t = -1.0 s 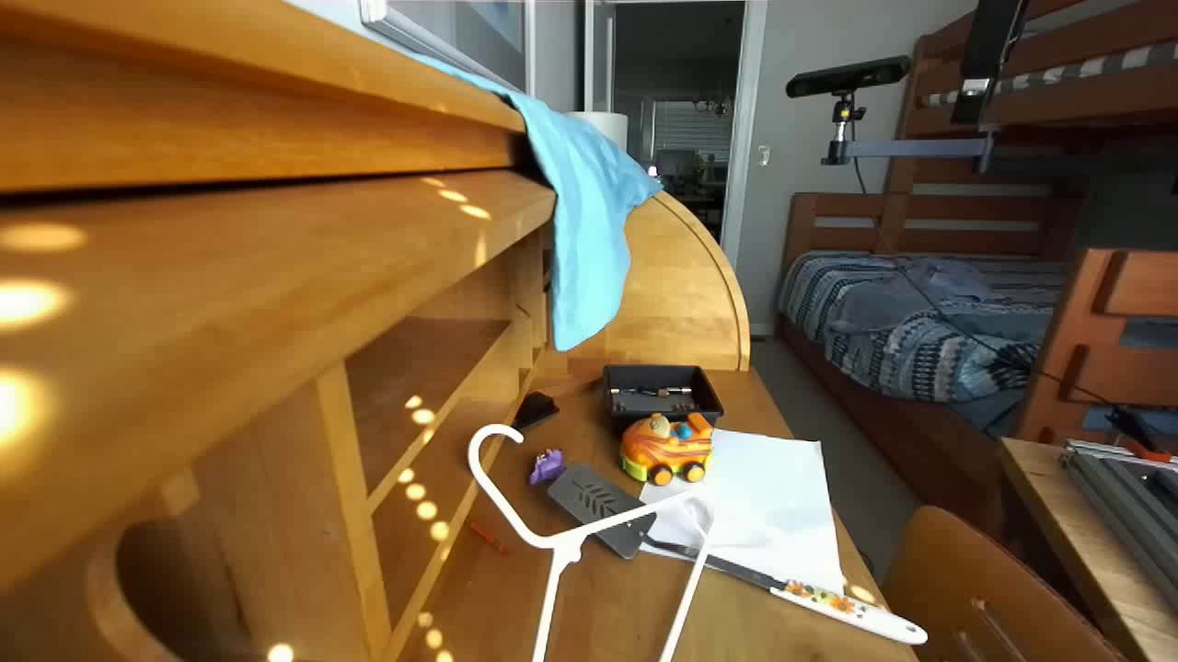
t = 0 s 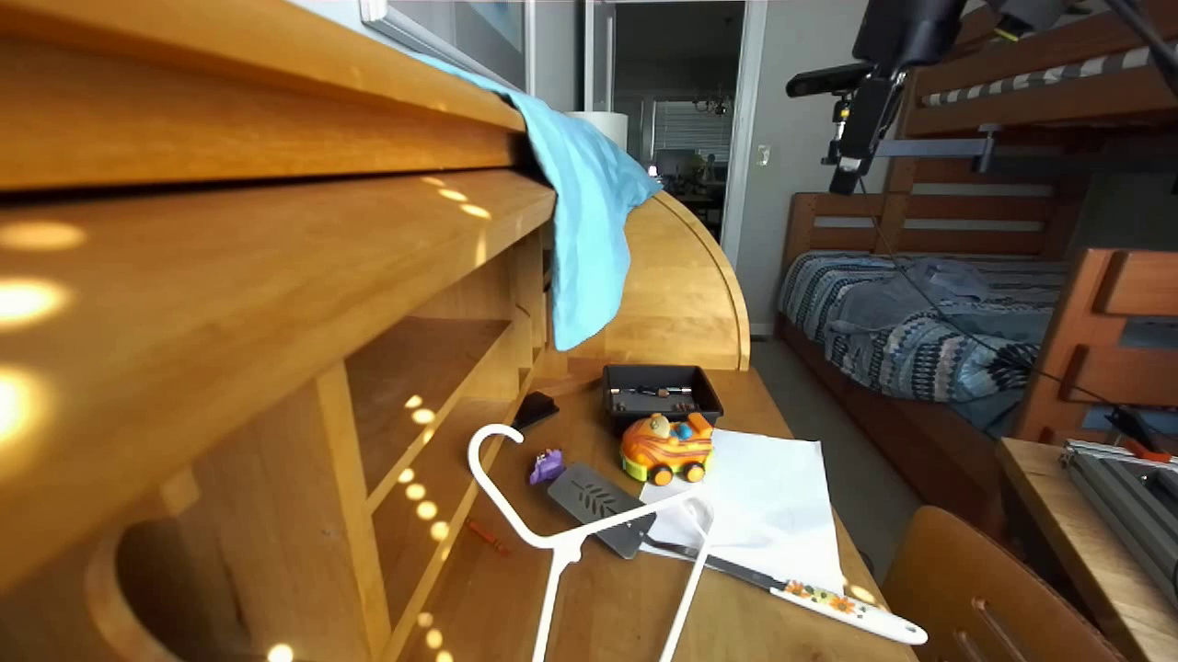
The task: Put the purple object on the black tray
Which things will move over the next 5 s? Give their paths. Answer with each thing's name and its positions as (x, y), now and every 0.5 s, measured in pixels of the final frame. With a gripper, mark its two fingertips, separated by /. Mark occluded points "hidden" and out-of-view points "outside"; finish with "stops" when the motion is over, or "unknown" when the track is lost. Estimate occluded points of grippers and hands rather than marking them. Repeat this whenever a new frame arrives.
gripper: (856, 175)/(841, 194) (826, 259)/(813, 289) (825, 260)/(812, 291) (756, 283)/(745, 316) (697, 338)/(680, 374) (650, 359)/(625, 395) (650, 359)/(628, 397) (628, 367)/(604, 410) (610, 408)/(587, 452) (586, 417)/(562, 463) (570, 430)/(549, 479)

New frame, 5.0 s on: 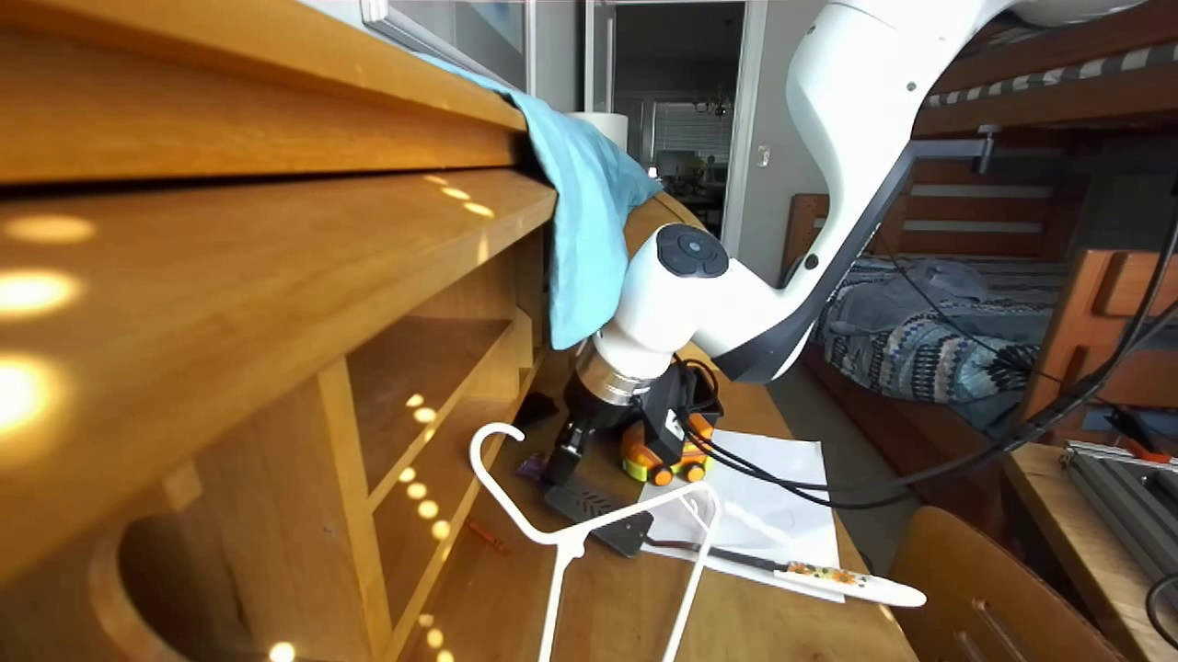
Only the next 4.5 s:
small purple toy: (537, 471) (536, 466) (545, 461) (555, 456) (601, 430) (680, 408) (722, 355) (678, 341) (669, 371) (663, 403)
gripper: (570, 430)/(549, 479) (558, 446)/(546, 476) (553, 455)/(550, 464) (571, 449)/(568, 457) (599, 420)/(594, 428) (685, 394)/(678, 401) (728, 350)/(720, 355) (690, 339)/(683, 344) (688, 359)/(663, 380) (736, 376)/(722, 416)

